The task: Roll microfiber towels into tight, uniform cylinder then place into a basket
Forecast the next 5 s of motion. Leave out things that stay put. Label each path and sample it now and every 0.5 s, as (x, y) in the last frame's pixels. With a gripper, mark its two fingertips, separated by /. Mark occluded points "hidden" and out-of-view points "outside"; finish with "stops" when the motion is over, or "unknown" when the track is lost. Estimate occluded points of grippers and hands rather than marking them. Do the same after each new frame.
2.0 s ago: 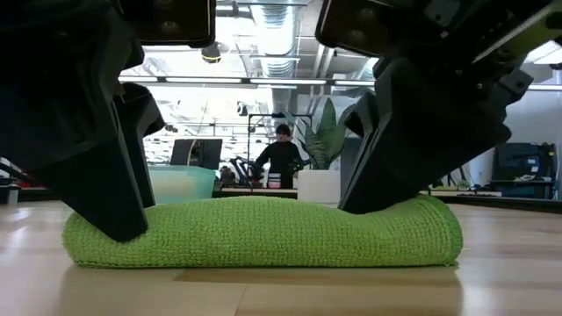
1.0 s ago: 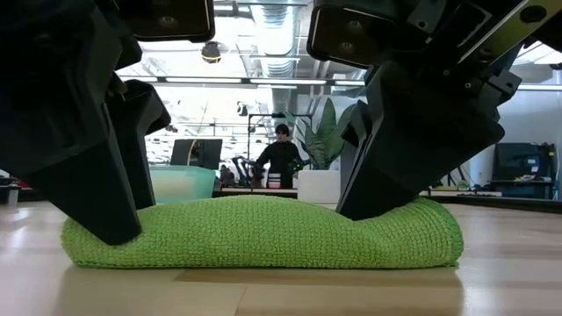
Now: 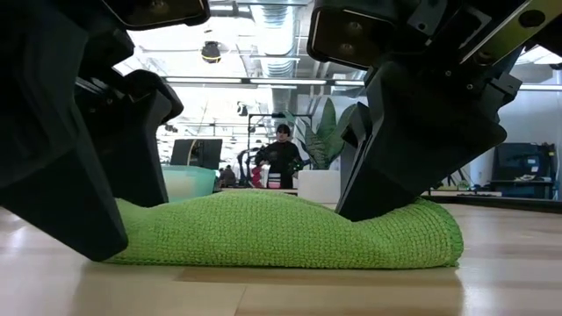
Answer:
green microfiber towel: (262, 232) (238, 228) (214, 225) (207, 222) (204, 221) (205, 219) (172, 192) (170, 121) (153, 92) (143, 105) (144, 132)
robot's left gripper: (176, 242)/(138, 270) (233, 165)/(206, 177) (239, 196)/(211, 224) (228, 234)/(202, 261) (210, 257)/(192, 276) (207, 262)/(201, 269) (175, 224)/(167, 230) (175, 148)/(170, 151) (150, 95)/(146, 95) (149, 112)/(147, 113) (141, 133)/(140, 134)
robot's right gripper: (375, 278)/(371, 276) (350, 269)/(347, 268) (294, 237)/(294, 239) (294, 238)/(295, 239) (297, 239)/(297, 240) (296, 225)/(296, 234) (377, 95)/(363, 112) (447, 9)/(427, 26) (447, 9)/(429, 24) (429, 25)/(415, 36) (403, 73)/(396, 74)

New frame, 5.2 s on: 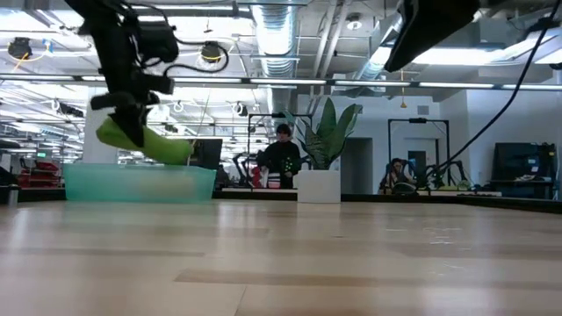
green microfiber towel: (145, 142) (147, 155) (149, 169) (151, 179) (152, 180) (152, 181) (153, 182) (152, 185) stops
robot's left gripper: (144, 145)/(143, 146) (148, 172)/(147, 173) (150, 186)/(147, 187) (153, 183)/(146, 187) (150, 182)/(144, 187) (157, 181)/(153, 186) (159, 181)/(155, 186) (162, 176)/(157, 184) (195, 148)/(192, 149) (212, 104)/(210, 97) (192, 80)/(188, 71)
robot's right gripper: (393, 70)/(388, 71) (383, 76)/(380, 76) (381, 82)/(378, 82) (379, 84)/(377, 83) (384, 85)/(381, 84) (382, 86)/(380, 86) (387, 89)/(384, 88) (386, 89)/(384, 88) (384, 91)/(380, 89) (395, 105)/(393, 105) (415, 65)/(413, 69)

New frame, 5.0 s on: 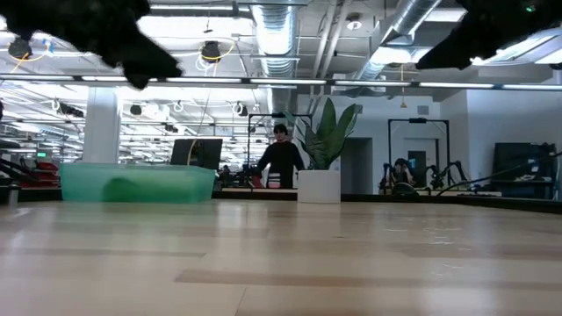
robot's left gripper: (191, 75)/(187, 66) (161, 57)/(160, 56) (142, 60)/(142, 60) stops
robot's right gripper: (416, 62)/(413, 66) (433, 65)/(429, 71) (449, 63)/(445, 70) (447, 92)/(443, 99) stops

